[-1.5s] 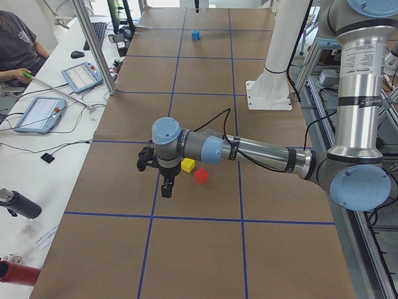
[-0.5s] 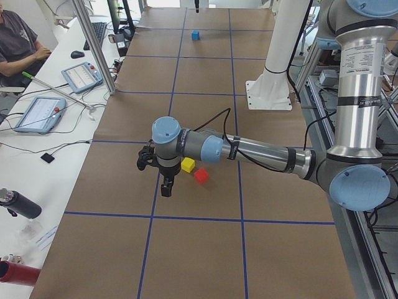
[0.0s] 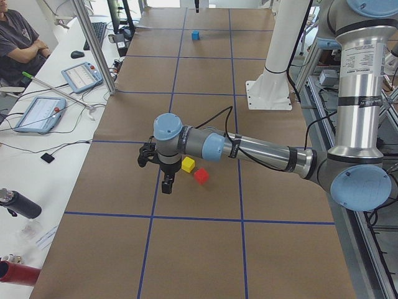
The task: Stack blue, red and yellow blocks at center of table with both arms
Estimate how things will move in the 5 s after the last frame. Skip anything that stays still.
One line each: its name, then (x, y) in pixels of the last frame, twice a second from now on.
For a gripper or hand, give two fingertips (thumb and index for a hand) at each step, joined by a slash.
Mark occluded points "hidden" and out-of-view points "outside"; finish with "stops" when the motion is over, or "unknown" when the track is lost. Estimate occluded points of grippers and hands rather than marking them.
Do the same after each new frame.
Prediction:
blue block: (195, 35) (195, 35) (195, 35) (195, 35) (195, 35) (195, 35) (195, 35) (195, 35) (194, 37) (189, 45) (185, 55)
hand on the left: (44, 42)/(48, 47) (45, 43)/(49, 47) (46, 43)/(50, 48) (47, 43)/(51, 48) (48, 44)/(52, 49) (49, 44)/(53, 49) (49, 44)/(52, 49) (49, 44)/(53, 49) (48, 47)/(52, 51) (41, 60)/(44, 64) (35, 71)/(38, 74)
robot's right gripper: (198, 15)/(198, 10) (198, 15)/(198, 10) (198, 15)/(198, 10) (199, 17)/(198, 12) (199, 21)/(198, 16) (196, 29)/(197, 24) (194, 36)/(195, 31) (194, 38)/(195, 33) (194, 39)/(196, 35) (189, 41)/(191, 38) (182, 58)/(184, 56)

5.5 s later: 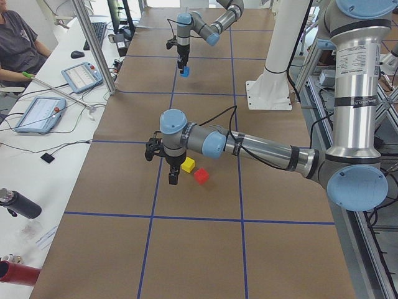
blue block: (185, 72) (188, 81) (190, 87) stops
robot's right gripper: (182, 75)/(185, 72) (186, 89)/(188, 84) (188, 91)/(189, 86) (189, 92)/(190, 87) (189, 93)/(190, 88) (189, 93)/(189, 88) (189, 93)/(189, 88) (189, 94)/(190, 89) (189, 94)/(190, 89) (189, 95)/(190, 87) (187, 92)/(188, 84)

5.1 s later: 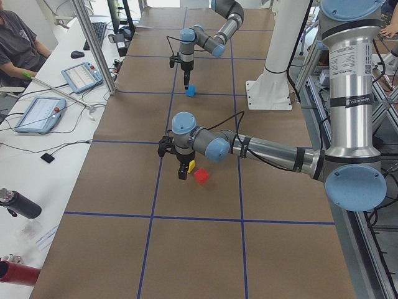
red block: (201, 176) (201, 176) (201, 176) (202, 176) (202, 176) (203, 162) (204, 148) (201, 121) (196, 90) (194, 87) (191, 84)
robot's left gripper: (184, 178)/(189, 162) (194, 178)/(204, 164) (196, 178)/(209, 166) (196, 179)/(208, 167) (194, 180)/(206, 169) (196, 180)/(204, 172) (200, 165)/(205, 157) (203, 120)/(204, 112) (194, 92)/(194, 86) (190, 85)/(190, 80) (189, 85)/(190, 80)
robot's right gripper: (187, 91)/(188, 83) (187, 83)/(188, 75) (188, 79)/(189, 72) (188, 78)/(189, 71) (188, 78)/(189, 71) (188, 78)/(189, 71) (188, 78)/(189, 71) (186, 67)/(187, 61) (186, 47)/(187, 42) (188, 43)/(189, 38) (188, 42)/(189, 37)

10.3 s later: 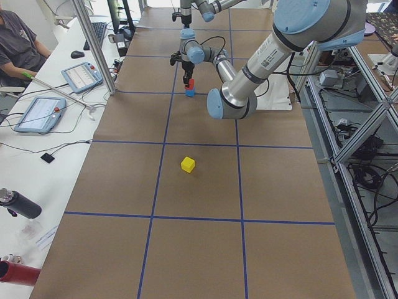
robot's left gripper: (187, 88)/(190, 83) (187, 88)/(190, 83) (187, 88)/(190, 83) (187, 88)/(190, 83) (187, 86)/(191, 77) (192, 92)/(198, 83) (183, 122)/(191, 112) (174, 159)/(184, 146) (177, 169)/(186, 156) stops

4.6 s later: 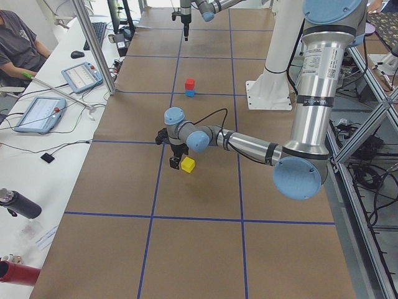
yellow block: (188, 164) (188, 164) (188, 164) (188, 164) (187, 153) (186, 130) (185, 103) (184, 79) (186, 78) (189, 77) (190, 77)
robot's left gripper: (178, 169)/(186, 156) (180, 168)/(188, 155) (182, 169)/(191, 157) (184, 169)/(191, 158) (186, 167)/(191, 159) (183, 141)/(188, 134) (184, 97)/(187, 90) (182, 81)/(185, 75) (183, 78)/(186, 73) (187, 80)/(190, 75) (188, 80)/(191, 74)

